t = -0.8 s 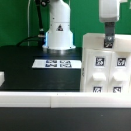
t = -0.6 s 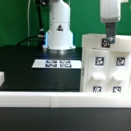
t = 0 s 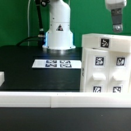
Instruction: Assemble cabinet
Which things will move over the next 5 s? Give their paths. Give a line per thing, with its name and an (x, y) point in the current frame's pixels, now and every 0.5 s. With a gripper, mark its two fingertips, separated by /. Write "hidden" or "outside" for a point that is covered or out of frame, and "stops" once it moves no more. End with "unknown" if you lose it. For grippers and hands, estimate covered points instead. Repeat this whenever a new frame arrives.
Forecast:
gripper: (117, 30)/(119, 32) (111, 31)/(130, 31) (99, 33)/outside (98, 34)/outside (100, 37)/(126, 34) (103, 41)/(119, 37) (104, 42)/(118, 39) (101, 41)/(118, 40) (99, 41)/(121, 40) (98, 40)/(121, 41) (99, 40)/(118, 41)

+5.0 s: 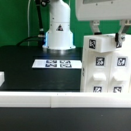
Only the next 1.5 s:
white cabinet top: (109, 43) (110, 43) (110, 41) (112, 41)
gripper: (99, 40)/(118, 41) (104, 40)/(111, 41) (110, 38)/(108, 40) (112, 37)/(110, 39)

